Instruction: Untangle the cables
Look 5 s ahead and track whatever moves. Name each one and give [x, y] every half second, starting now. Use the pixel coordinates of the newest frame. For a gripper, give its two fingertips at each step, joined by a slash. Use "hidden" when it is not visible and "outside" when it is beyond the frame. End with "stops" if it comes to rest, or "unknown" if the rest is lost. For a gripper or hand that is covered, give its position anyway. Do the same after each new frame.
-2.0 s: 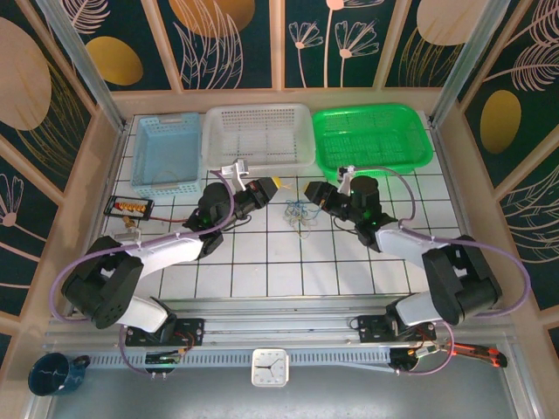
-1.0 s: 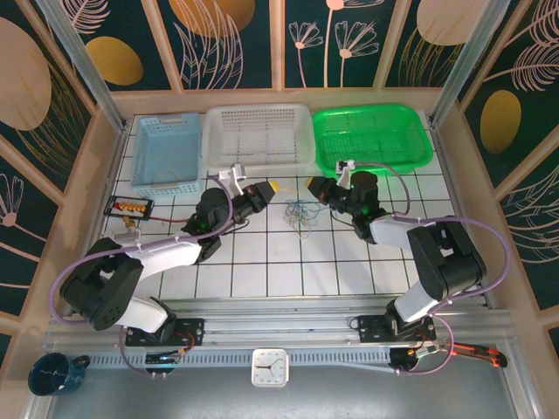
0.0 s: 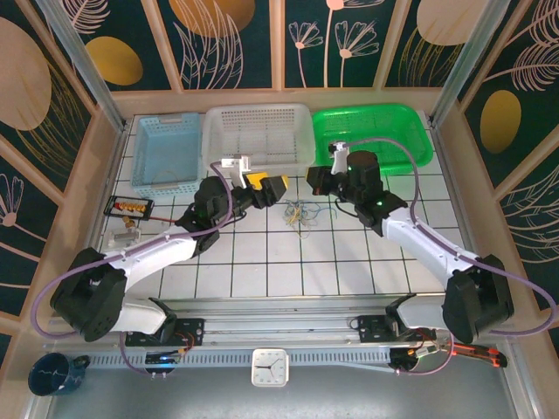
yellow cable: [296, 213] [296, 213] [296, 213] [295, 211] [295, 206] [298, 192] [300, 178] [252, 164] [203, 150] [181, 155] [166, 154]
robot's left gripper: [267, 175]/[286, 177] [274, 189]/[288, 187] [280, 202]/[290, 195] [282, 205]/[290, 198] [285, 198]/[288, 196] [285, 186]/[285, 186] [276, 143]/[276, 143] [258, 123]/[258, 123] [201, 96]/[201, 96] [164, 90]/[164, 90] [155, 90]/[155, 90]
robot's right gripper: [307, 171]/[307, 171] [308, 172]/[308, 172] [308, 172]/[309, 172] [304, 174]/[304, 174] [304, 175]/[304, 175] [325, 178]/[325, 178] [322, 193]/[323, 193] [311, 191]/[318, 192] [308, 182]/[320, 184] [311, 184]/[324, 186] [314, 189]/[326, 191]

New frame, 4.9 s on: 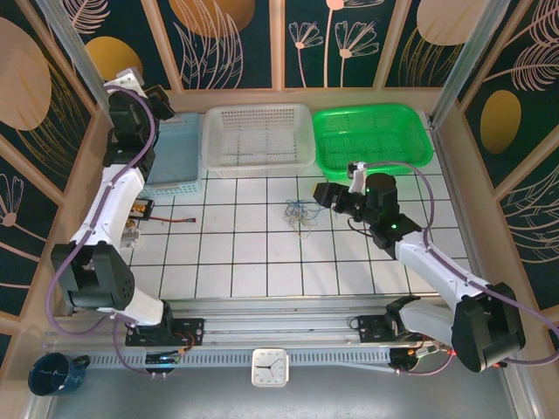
blue cable: [307, 210] [307, 210] [307, 210] [307, 210] [307, 210] [307, 210] [307, 210] [304, 201] [300, 196] stops
yellow cable: [300, 223] [300, 223] [300, 223] [300, 223] [300, 223] [300, 223] [300, 223] [300, 221] [299, 216] [296, 211] [296, 212]
blue cable: [298, 211] [298, 211] [298, 211] [298, 211] [298, 211] [298, 211] [297, 211] [296, 208] [293, 207] [288, 211] [285, 214]
robot's left gripper: [156, 89]/[156, 89] [160, 107]/[161, 107] [148, 111]/[169, 94] [194, 137]/[212, 126] [238, 195]/[256, 187] [241, 194]/[259, 186] [241, 194]/[259, 186] [241, 193]/[259, 186] [244, 192]/[263, 189] [257, 202]/[276, 205] [265, 194]/[282, 200]
robot's right gripper: [314, 188]/[326, 190] [317, 190]/[329, 192] [319, 193]/[332, 195] [317, 200]/[329, 203] [310, 207]/[319, 210] [301, 203]/[308, 206] [303, 204]/[303, 205] [299, 174]/[300, 175] [298, 166]/[298, 166] stops

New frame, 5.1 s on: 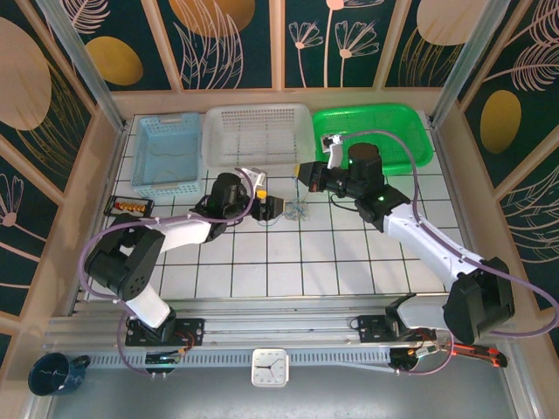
blue cable: [297, 199] [297, 199] [299, 200] [299, 200] [298, 200] [299, 200] [300, 200] [303, 200] [309, 197] [314, 194] [316, 188]
yellow cable: [296, 212] [296, 213] [299, 215] [300, 215] [298, 216] [299, 217] [301, 216] [303, 214] [307, 213] [312, 211] [314, 211]
blue cable: [285, 215] [285, 215] [286, 216] [287, 216] [285, 216] [285, 216] [287, 216] [290, 216] [295, 216] [299, 215] [303, 215]
white cable: [297, 209] [297, 210] [300, 211] [300, 211] [299, 213] [300, 214] [301, 213] [304, 212] [307, 212] [311, 211] [312, 212]
robot's left gripper: [266, 194]/[283, 201] [272, 200]/[286, 208] [277, 201]/[289, 208] [280, 210]/[288, 215] [279, 199]/[289, 206] [282, 195]/[293, 206] [286, 205]/[296, 215] [289, 215]/[291, 216] [284, 224]/[284, 224] [280, 220]/[287, 224] [281, 202]/[292, 211]
robot's right gripper: [295, 169]/[295, 169] [295, 170]/[295, 170] [295, 170]/[295, 170] [295, 170]/[295, 170] [295, 170]/[295, 170] [295, 170]/[295, 170] [295, 170]/[295, 170] [301, 166]/[301, 166] [368, 131]/[369, 131] [356, 136]/[356, 136] [325, 139]/[325, 139]

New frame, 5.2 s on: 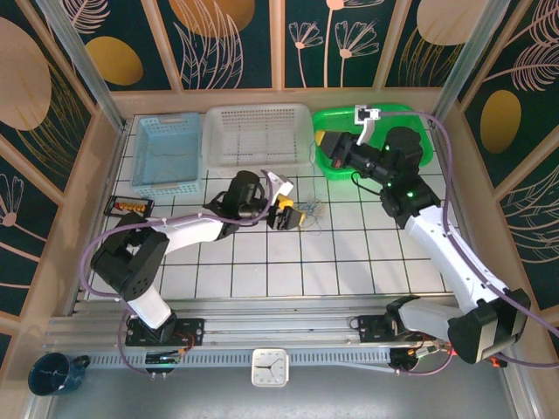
blue cable: [314, 183] [300, 177] [296, 159] [339, 113] [355, 105] [353, 124] [350, 138] [349, 145] stops
yellow cable: [313, 212] [297, 218] [296, 218] [291, 228] [289, 231] stops
blue cable: [304, 215] [292, 215] [288, 216] [282, 220] stops
white cable: [311, 212] [293, 221] [292, 221] [284, 230] [280, 234] stops
robot's left gripper: [292, 204]/[303, 215] [296, 194]/[309, 205] [299, 204]/[305, 208] [292, 217]/[298, 221] [291, 207]/[305, 217] [289, 192]/[309, 203] [286, 184]/[307, 195] [279, 183]/[302, 192] [257, 198]/[281, 201] [227, 205]/[249, 198] [244, 214]/[263, 214]
robot's right gripper: [317, 134]/[317, 134] [306, 131]/[306, 131] [301, 109]/[301, 109] [360, 41]/[361, 41] [382, 37]/[382, 37] [372, 55]/[372, 55] [354, 103]/[358, 106] [360, 98]/[373, 107] [309, 173]/[322, 176] [276, 227]/[284, 226] [280, 226]/[286, 225]

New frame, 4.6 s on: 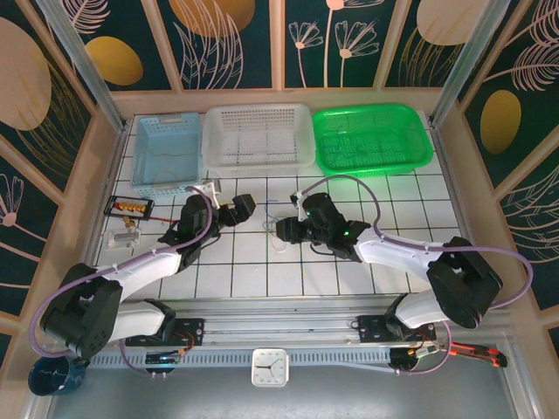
yellow cable: [287, 231] [287, 232] [286, 232] [286, 232] [286, 232] [286, 226] [284, 220] [282, 216] stops
blue cable: [279, 222] [279, 221] [279, 220] [279, 220] [279, 220] [281, 219] [278, 225] [275, 232] [282, 232] [291, 231] [290, 230]
robot's left gripper: [229, 204]/[251, 198] [249, 220]/[267, 221] [254, 224]/[268, 226] [259, 226]/[271, 228] [268, 223]/[269, 223] [276, 206]/[276, 206] [282, 194]/[282, 194] [285, 184]/[285, 184] [287, 180]/[287, 180] [289, 177]/[289, 177] [291, 177]/[291, 177]
robot's right gripper: [277, 228]/[284, 226] [281, 226]/[287, 226] [286, 220]/[291, 220] [287, 218]/[291, 218] [288, 217]/[292, 217] [292, 219]/[295, 219] [294, 210]/[307, 211] [294, 212]/[308, 210] [291, 209]/[304, 206] [297, 211]/[309, 210] [283, 214]/[294, 211]

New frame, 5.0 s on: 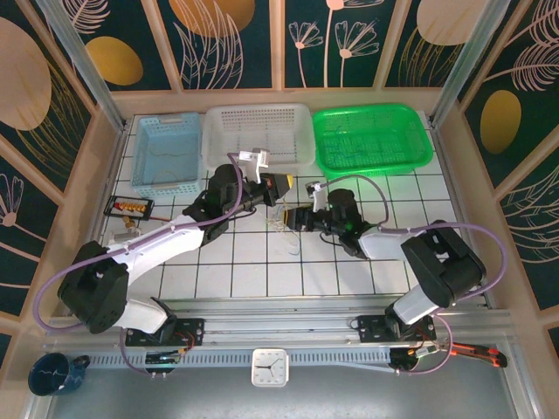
yellow cable: [283, 214] [286, 210] [293, 190] [294, 176] [233, 162] [182, 149] [167, 157] [162, 166] [162, 169] stops
blue cable: [290, 230] [299, 231] [298, 231] [295, 221] stops
robot's left gripper: [291, 177]/[291, 177] [294, 174]/[294, 174] [295, 149]/[295, 149] [287, 132]/[287, 132] [230, 116]/[230, 116] [162, 114]/[162, 114] [149, 128]/[165, 119] [158, 121]/[183, 108] [220, 170]/[241, 163] [224, 184]/[244, 177] [224, 181]/[243, 174]
robot's right gripper: [283, 214]/[294, 211] [281, 208]/[282, 208] [286, 208]/[286, 208] [289, 211]/[290, 210] [282, 197]/[292, 196] [288, 190]/[300, 189] [302, 194]/[315, 193] [305, 194]/[318, 194] [301, 208]/[313, 209] [290, 210]/[301, 211] [297, 204]/[298, 204]

